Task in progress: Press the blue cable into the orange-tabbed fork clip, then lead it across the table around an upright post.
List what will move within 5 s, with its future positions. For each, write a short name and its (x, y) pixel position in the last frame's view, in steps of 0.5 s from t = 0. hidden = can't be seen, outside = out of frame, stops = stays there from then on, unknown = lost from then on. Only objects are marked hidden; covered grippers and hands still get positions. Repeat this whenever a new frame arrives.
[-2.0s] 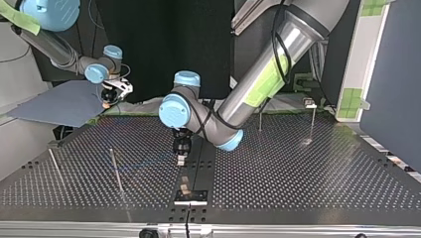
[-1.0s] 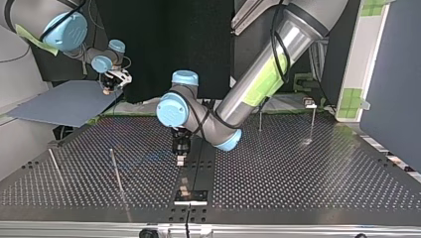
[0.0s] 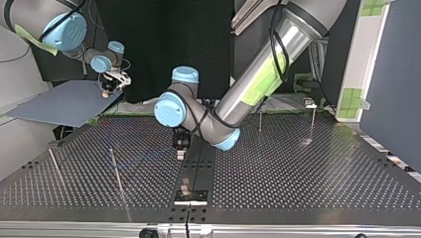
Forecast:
blue cable: (172, 149) (174, 146) (174, 145) (174, 144) (174, 141) stops
robot's left gripper: (182, 153) (182, 148) (179, 143) (175, 145) (161, 143) (138, 148) (111, 139) (121, 143) (131, 137) (135, 139) (135, 139)

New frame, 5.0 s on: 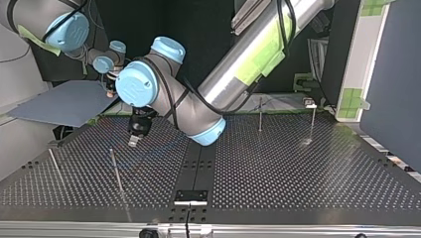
robot's left gripper: (135, 139) (135, 139) (140, 141) (140, 141) (148, 142) (142, 142) (149, 143) (156, 137) (168, 125) (188, 115) (201, 103)

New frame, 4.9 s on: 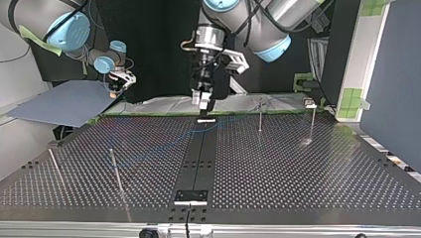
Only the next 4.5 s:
robot's left gripper: (200, 105) (204, 94) (211, 83) (220, 72) (235, 58) (242, 44) stops

